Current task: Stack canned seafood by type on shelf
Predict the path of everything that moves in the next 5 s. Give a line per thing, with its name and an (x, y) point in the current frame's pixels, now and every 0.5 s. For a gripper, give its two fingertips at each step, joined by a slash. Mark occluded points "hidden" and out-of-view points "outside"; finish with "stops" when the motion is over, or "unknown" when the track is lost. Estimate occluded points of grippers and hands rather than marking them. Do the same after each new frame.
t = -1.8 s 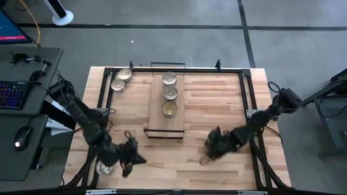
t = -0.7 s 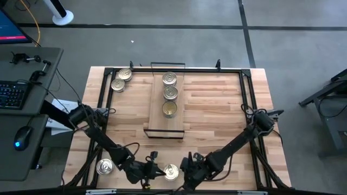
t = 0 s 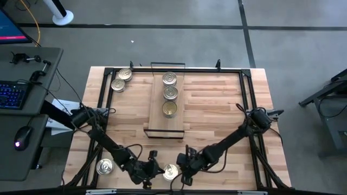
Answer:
purple-labeled can: (170, 172) (168, 175) (164, 175) (163, 175) (163, 175) (163, 175) (164, 151) (168, 111) (172, 76) (183, 63) (178, 78)
robot's left gripper: (164, 173)/(164, 173) (164, 170)/(164, 170) (166, 164)/(166, 164) (152, 151)/(152, 151) (152, 155)/(152, 155) (154, 149)/(154, 149) (136, 131)/(136, 131) (136, 124)/(136, 124) (152, 119)/(152, 119) (161, 93)/(161, 93) (135, 79)/(135, 79)
robot's right gripper: (181, 170)/(181, 170) (177, 171)/(177, 171) (171, 172)/(171, 172) (166, 172)/(165, 169) (168, 180)/(165, 165) (168, 178)/(166, 165) (164, 173)/(162, 166) (161, 119)/(162, 111) (175, 81)/(176, 74) (185, 67)/(185, 61) (183, 92)/(183, 87)

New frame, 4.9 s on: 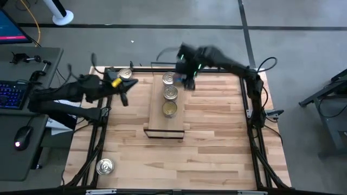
purple-labeled can: (179, 77) (173, 79) (169, 78) (168, 76) stops
robot's left gripper: (138, 80)/(138, 80) (129, 77)/(129, 77) (136, 80)/(136, 80) (139, 80)/(139, 80) (139, 81)/(139, 81) stops
robot's right gripper: (182, 83)/(183, 77) (183, 92)/(185, 86) (172, 79)/(172, 71) (168, 77)/(168, 70) (169, 73)/(169, 67) (167, 75)/(167, 68) (166, 75)/(166, 69) (170, 73)/(170, 67) (169, 76)/(170, 69) (171, 79)/(171, 71) (172, 82)/(172, 73)

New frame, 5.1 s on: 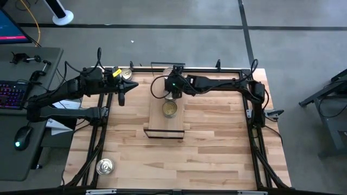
blue-labeled can: (105, 167) (105, 167) (105, 167) (105, 167) (105, 167) (105, 167) (133, 162) (161, 162) (178, 162) stops
robot's left gripper: (138, 84)/(138, 84) (137, 87)/(137, 87) (140, 112)/(140, 112) (132, 127)/(132, 127) (111, 155)/(111, 155) (104, 169)/(104, 169) (134, 169)/(134, 169) (172, 167)/(172, 167) (171, 162)/(171, 162) stops
robot's right gripper: (170, 83)/(171, 73) (173, 82)/(176, 72) (193, 100)/(194, 90) (206, 118)/(208, 110) (200, 132)/(201, 132) (198, 136)/(198, 136) (205, 147)/(205, 147) (220, 165)/(220, 165) (204, 169)/(204, 169) (187, 165)/(187, 165) (187, 163)/(187, 163)

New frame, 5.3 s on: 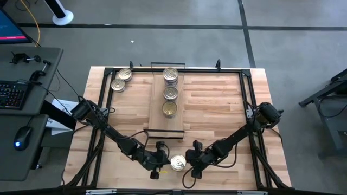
blue-labeled can: (178, 162) (177, 162) (176, 162) (173, 161) (170, 161) (171, 161) (175, 162) (176, 162) (173, 161) (172, 159) (172, 159)
robot's left gripper: (171, 163)/(171, 163) (172, 164)/(172, 164) (170, 161)/(170, 161) (167, 162)/(167, 162) (165, 162)/(165, 162) (168, 171)/(168, 171) (174, 173)/(174, 173) (154, 163)/(154, 163) (149, 158)/(149, 158) (151, 155)/(151, 155) (152, 154)/(152, 154)
robot's right gripper: (187, 162)/(187, 162) (186, 163)/(186, 163) (180, 165)/(180, 165) (185, 161)/(185, 161) (187, 163)/(187, 163) (192, 167)/(192, 167) (188, 170)/(188, 170) (186, 163)/(186, 163) (177, 169)/(179, 161) (173, 161)/(178, 152) (171, 161)/(177, 153)

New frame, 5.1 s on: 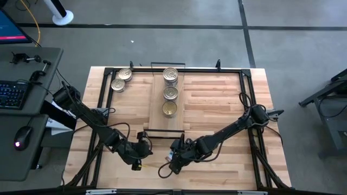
blue-labeled can: (172, 159) (173, 159) (172, 159) (172, 159) hidden hidden hidden (208, 124) (186, 93) (171, 88) (168, 86)
robot's left gripper: (153, 153)/(153, 153) (153, 153)/(153, 153) (153, 153)/(153, 153) (153, 152)/(153, 152) (154, 151)/(154, 151) (135, 152)/(135, 152) (131, 147)/(131, 147) (140, 133)/(140, 133) (155, 90)/(155, 90) (148, 77)/(148, 77) (144, 80)/(144, 80)
robot's right gripper: (171, 162)/(177, 153) (172, 164)/(177, 154) (173, 165)/(179, 154) (171, 163)/(178, 152) (173, 167)/(179, 156) (182, 171)/(183, 164) (209, 177)/(212, 171) (206, 124)/(210, 122) (188, 91)/(189, 91) (171, 85)/(173, 86) (168, 86)/(171, 89)

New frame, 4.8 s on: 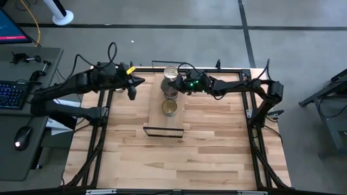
robot's left gripper: (145, 80)/(145, 80) (144, 79)/(144, 79) (146, 79)/(146, 79) (147, 80)/(147, 80) (147, 80)/(147, 80) (146, 78)/(146, 78) (143, 76)/(143, 76) (130, 86)/(130, 86) (121, 84)/(121, 84) (119, 88)/(119, 88) (128, 101)/(128, 101)
robot's right gripper: (168, 84)/(171, 87) (168, 86)/(172, 89) (170, 90)/(174, 92) (171, 89)/(176, 90) (171, 86)/(177, 89) (172, 85)/(177, 87) (176, 82)/(182, 83) (205, 85)/(206, 85) (200, 98)/(200, 98) (198, 99)/(198, 99) (197, 106)/(197, 106)

